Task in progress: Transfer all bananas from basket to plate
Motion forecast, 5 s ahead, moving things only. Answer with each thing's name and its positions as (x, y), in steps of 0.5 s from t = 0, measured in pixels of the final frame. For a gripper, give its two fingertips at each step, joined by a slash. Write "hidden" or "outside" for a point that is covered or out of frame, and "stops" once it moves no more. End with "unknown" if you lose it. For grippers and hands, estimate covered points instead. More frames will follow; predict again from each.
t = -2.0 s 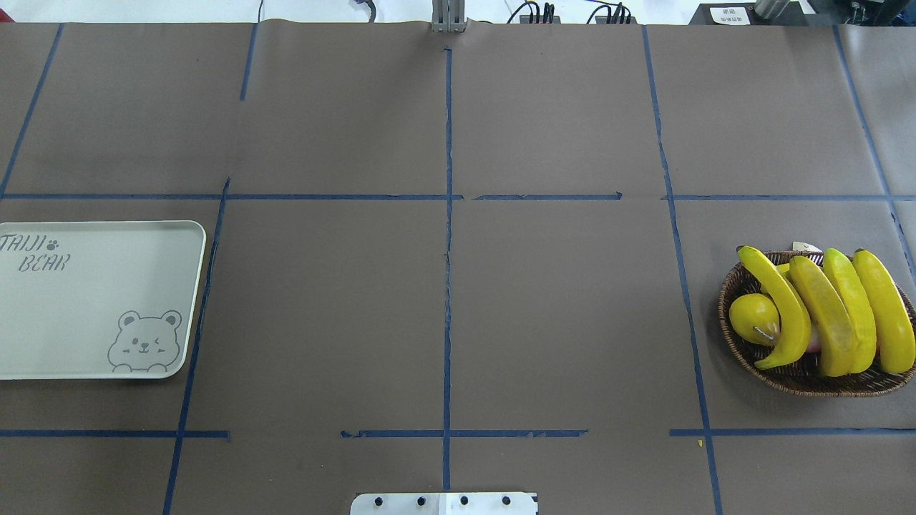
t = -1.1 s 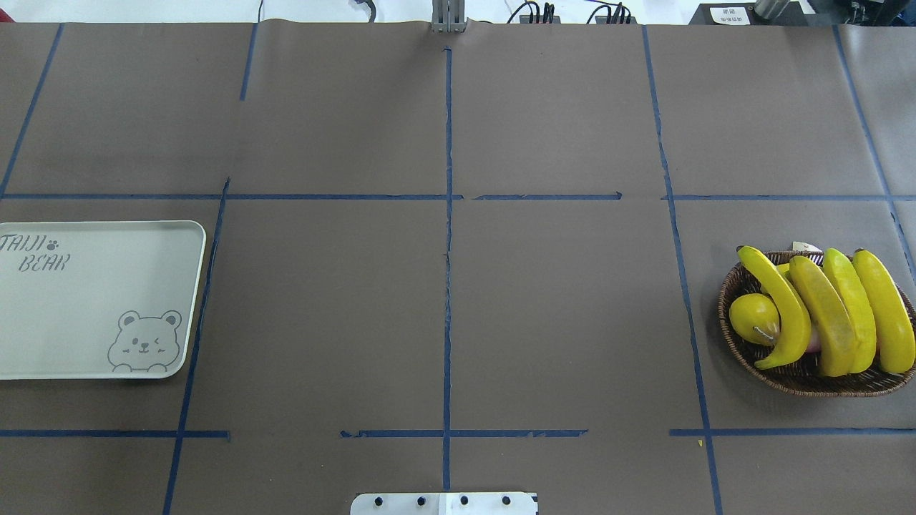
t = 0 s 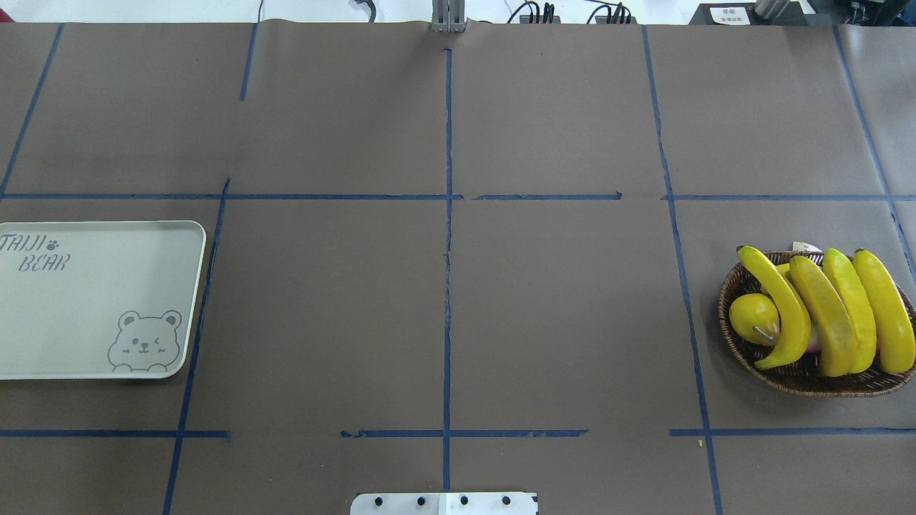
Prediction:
robot's right gripper: outside outside outside outside outside outside outside outside outside (905, 296)/outside (884, 313)/outside

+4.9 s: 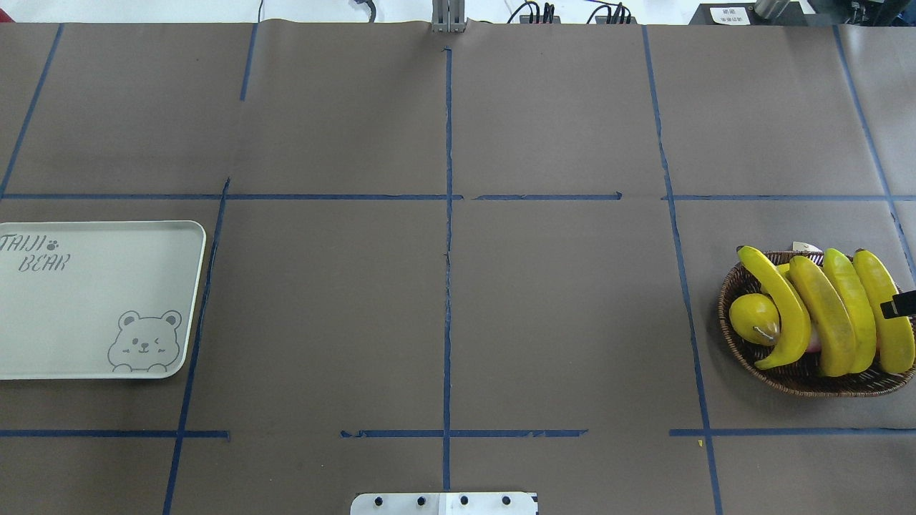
bright yellow banana: (887, 310) (887, 310) (887, 310) (887, 310) (887, 310) (886, 309) (887, 308) (890, 308) (902, 298) hidden hidden
robot's right gripper: (884, 311)/outside (883, 320)/outside (878, 328)/outside (879, 330)/outside (879, 331)/outside (876, 329)/outside (875, 328)/(913, 324) (880, 328)/(904, 325) (892, 321)/outside outside (901, 202)/outside

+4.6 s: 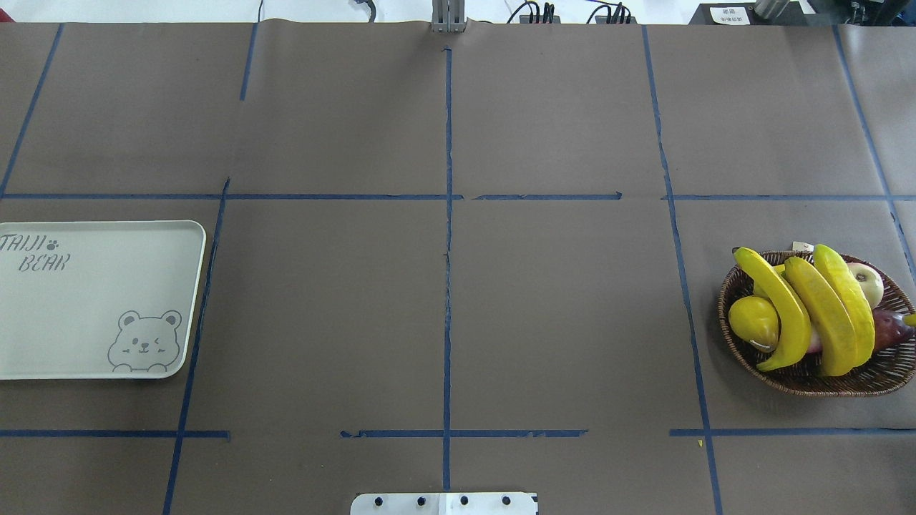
bright yellow banana: hidden hidden (727, 169) (642, 191) (529, 220) (474, 231) (458, 244) (443, 262) (440, 272) (441, 278) (441, 282)
robot's left gripper: outside outside outside (71, 161)/(118, 143) (233, 169)/(275, 135) (353, 192)/(390, 146) (401, 218)/(442, 173) (422, 234)/(463, 191) (433, 251)/(476, 210) (444, 248)/(474, 219) (449, 243)/(467, 227)
robot's right gripper: outside (870, 182)/(891, 186) (738, 178)/(762, 183) (635, 192)/(659, 199) (516, 233)/(538, 242) (459, 247)/(482, 255) (444, 261)/(468, 268) (429, 275)/(453, 282) (421, 283)/(445, 289) (420, 283)/(445, 290) (415, 285)/(454, 295)

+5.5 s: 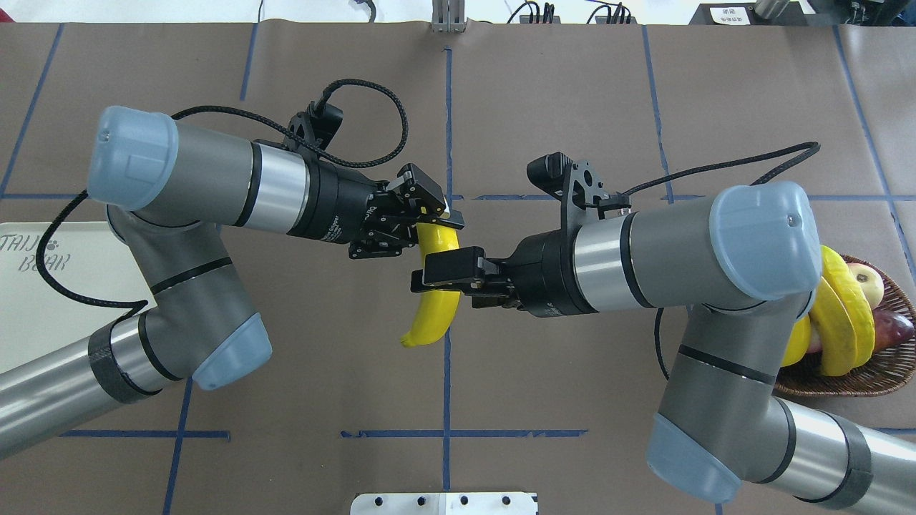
bright yellow banana: (437, 278) (362, 241) (199, 231) (63, 282) (30, 292) (11, 288) stops
robot's left gripper: (443, 238)/(460, 221) (368, 200)/(383, 183) (207, 198)/(223, 186) (66, 249)/(86, 241) (34, 265)/(55, 258) (9, 268)/(31, 263) outside/(27, 253) outside/(16, 219) outside/(37, 191) (41, 210)/(94, 188) (73, 216)/(126, 193)
robot's right gripper: (414, 283)/(470, 298) (440, 260)/(495, 279) (508, 212)/(560, 236) (551, 186)/(603, 210) (556, 183)/(609, 207) (557, 178)/(610, 202) (570, 169)/(623, 194) (648, 190)/(705, 200) (760, 235)/(818, 230) (808, 274)/(864, 266) (812, 304)/(859, 296)

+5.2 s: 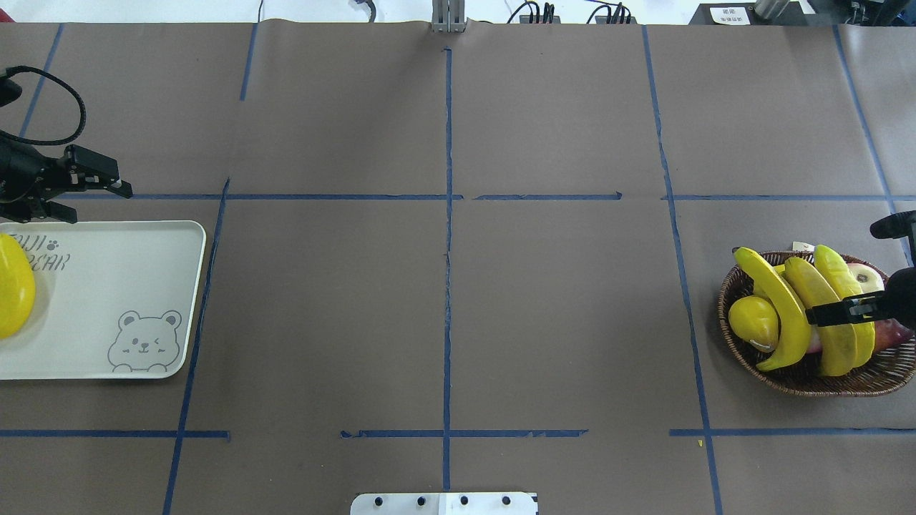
darker yellow banana: (826, 316) (826, 316) (827, 316) (828, 316) (835, 309) (854, 290) (862, 267) (766, 219) (615, 217) (492, 255) (443, 297)
robot's left gripper: (76, 216)/(128, 193) (76, 216)/(128, 193) (76, 217)/(128, 194) (75, 218)/(127, 195) (75, 218)/(127, 195) (76, 218)/(128, 195) (78, 218)/(130, 194) (140, 217)/(190, 192) (246, 196)/(289, 157) (327, 215)/(369, 174) (382, 234)/(425, 193)
robot's right gripper: (808, 317)/(855, 308) (812, 337)/(856, 326) (817, 335)/(852, 326) (819, 334)/(851, 325) (823, 332)/(848, 325) (838, 313)/(861, 308) (862, 278)/(880, 277) (764, 218)/(781, 221) (600, 208)/(621, 215) (486, 264)/(509, 269) (432, 311)/(457, 314)

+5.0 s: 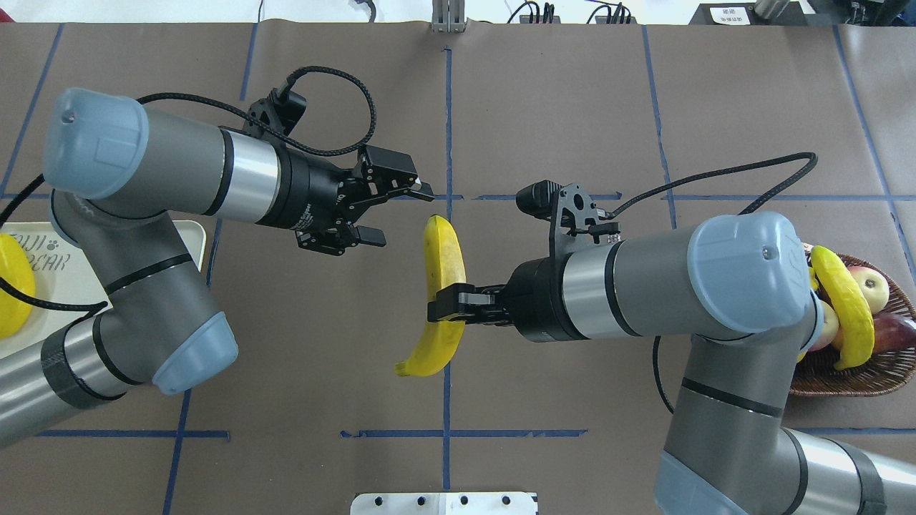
darker yellow banana: (439, 300) (435, 303) (435, 303) (433, 305) (423, 304) (320, 287) (144, 284) (76, 302) (62, 301) stops
robot's left gripper: (385, 237)/(429, 196) (411, 271)/(457, 232) (419, 279)/(463, 244) (437, 271)/(455, 258) (430, 267)/(447, 254) (335, 246)/(352, 236) (147, 249)/(166, 243) (85, 273)/(106, 267) (69, 273)/(90, 268) (58, 270)/(80, 266) (36, 263)/(92, 257)
robot's right gripper: (431, 312)/(456, 315) (425, 315)/(450, 317) (425, 315)/(450, 318) (421, 314)/(451, 317) (413, 307)/(473, 314) (439, 287)/(496, 295) (496, 259)/(550, 271) (522, 246)/(574, 260) (523, 245)/(576, 258) (525, 245)/(577, 258) (535, 234)/(587, 249)

